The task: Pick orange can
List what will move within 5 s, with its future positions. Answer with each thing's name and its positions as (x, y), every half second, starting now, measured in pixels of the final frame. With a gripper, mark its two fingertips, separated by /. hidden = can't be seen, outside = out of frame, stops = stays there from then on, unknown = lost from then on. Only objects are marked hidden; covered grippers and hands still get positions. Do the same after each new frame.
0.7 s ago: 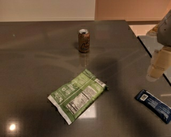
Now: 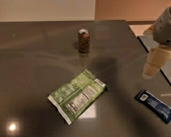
robot gripper: (146, 76)/(145, 33) (133, 70)/(136, 33) (119, 64)/(127, 32) (109, 59)/(121, 30) (96, 50)/(111, 26) (88, 45)/(105, 25) (84, 45)/(101, 26) (81, 45)/(97, 27) (78, 45)/(94, 28) (78, 43)/(89, 31) (79, 41)/(86, 34)

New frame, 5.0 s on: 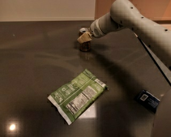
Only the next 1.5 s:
orange soda can: (85, 40) (85, 36) (87, 30) (89, 26)
robot gripper: (79, 41)/(86, 34) (80, 37)/(87, 30) (81, 31)/(89, 24) (84, 27)/(91, 19)

